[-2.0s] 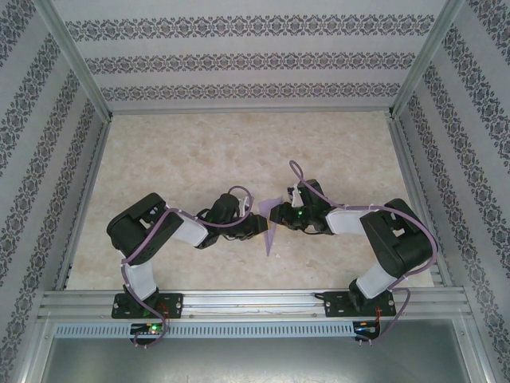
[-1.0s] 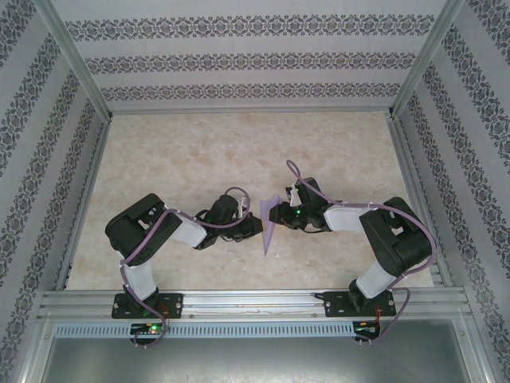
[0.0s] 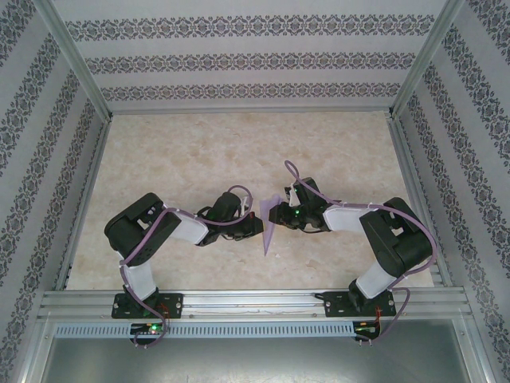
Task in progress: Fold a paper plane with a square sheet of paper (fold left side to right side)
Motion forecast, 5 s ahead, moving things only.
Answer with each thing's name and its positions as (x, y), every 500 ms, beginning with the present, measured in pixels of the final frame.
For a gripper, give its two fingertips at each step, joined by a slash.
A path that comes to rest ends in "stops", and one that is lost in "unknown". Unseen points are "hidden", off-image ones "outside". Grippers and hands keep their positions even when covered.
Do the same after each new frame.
robot's left gripper: (264, 228)/(264, 228) (264, 228)/(264, 228) (264, 229)/(264, 229) (264, 229)/(264, 229) (264, 229)/(264, 229) (264, 228)/(264, 228) (254, 221)/(254, 221) (271, 230)/(271, 230) (269, 235)/(269, 235) stops
robot's right gripper: (269, 218)/(275, 221) (270, 218)/(276, 220) (273, 215)/(277, 216) (270, 212)/(270, 212) (272, 216)/(272, 217) (273, 217)/(273, 217) (274, 217)/(274, 217) (274, 217)/(274, 217) (274, 217)/(274, 217) (273, 217)/(273, 217) (276, 211)/(276, 211)

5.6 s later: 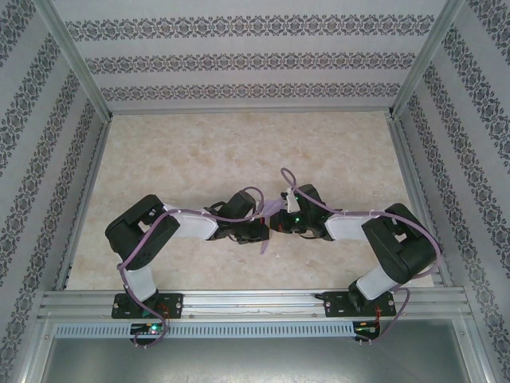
robot's right gripper: (269, 224)/(269, 224) (270, 225)/(270, 225) (275, 217)/(275, 217) (278, 213)/(278, 213) (279, 209)/(279, 209) (284, 201)/(284, 201) (296, 184)/(296, 184) (271, 213)/(271, 213) (269, 221)/(269, 221) stops

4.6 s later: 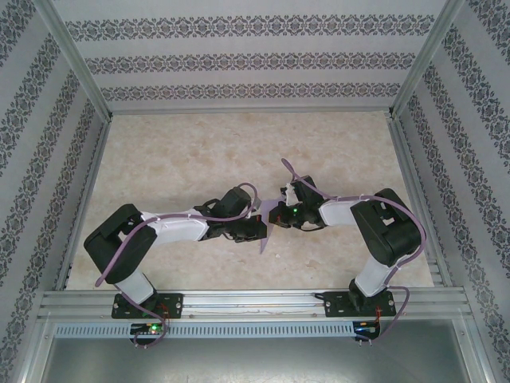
robot's left gripper: (267, 235)/(267, 235) (269, 242)/(269, 242) (269, 244)/(270, 244) (269, 245)/(269, 245) (268, 246)/(268, 246) (267, 247)/(267, 247) (266, 250)/(266, 250) (260, 257)/(260, 257) (267, 243)/(267, 243) stops

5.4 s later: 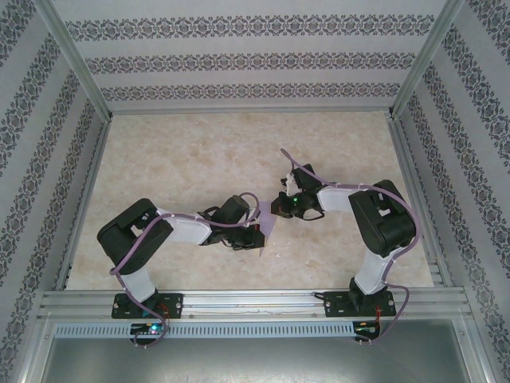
robot's left gripper: (265, 245)/(265, 245) (277, 232)/(277, 232) (271, 242)/(271, 242) (264, 255)/(264, 255) (263, 253)/(263, 253) (270, 231)/(270, 231) (265, 235)/(265, 235) (264, 235)/(264, 235) (264, 232)/(264, 232) (264, 232)/(264, 232) (269, 231)/(269, 231)
robot's right gripper: (271, 213)/(271, 213) (272, 212)/(272, 212) (272, 213)/(272, 213) (273, 212)/(273, 212) (273, 212)/(273, 212) (273, 212)/(273, 212) (272, 209)/(272, 209) (269, 218)/(269, 218) (277, 210)/(277, 210) (289, 198)/(289, 198) (297, 191)/(301, 193)

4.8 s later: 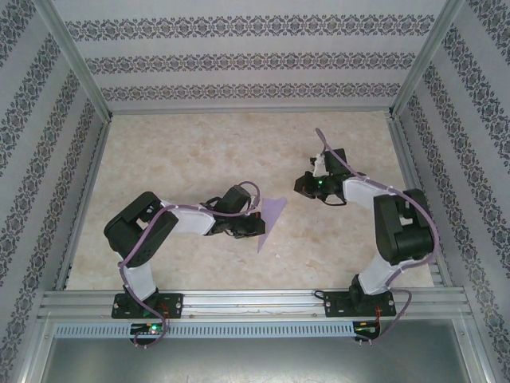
purple folded paper: (269, 217) (277, 213) (277, 212) (277, 212) (274, 207) (269, 203) (265, 207) (261, 211) stops
robot's left gripper: (265, 232)/(265, 232) (276, 227)/(276, 227) (249, 205)/(253, 203) (220, 211)/(226, 208) (206, 212)/(213, 209) (188, 205)/(201, 200) (189, 206)/(202, 201) (191, 208)/(204, 203) (190, 208)/(204, 203) (185, 208)/(202, 202) (183, 208)/(203, 203)
robot's right gripper: (295, 189)/(295, 189) (301, 199)/(309, 202) (280, 205)/(294, 206) (270, 214)/(285, 211) (282, 205)/(282, 205) (272, 202)/(272, 202) (262, 210)/(262, 210) (264, 212)/(265, 212) (266, 213)/(270, 214) (268, 208)/(276, 208) (259, 220)/(269, 220)

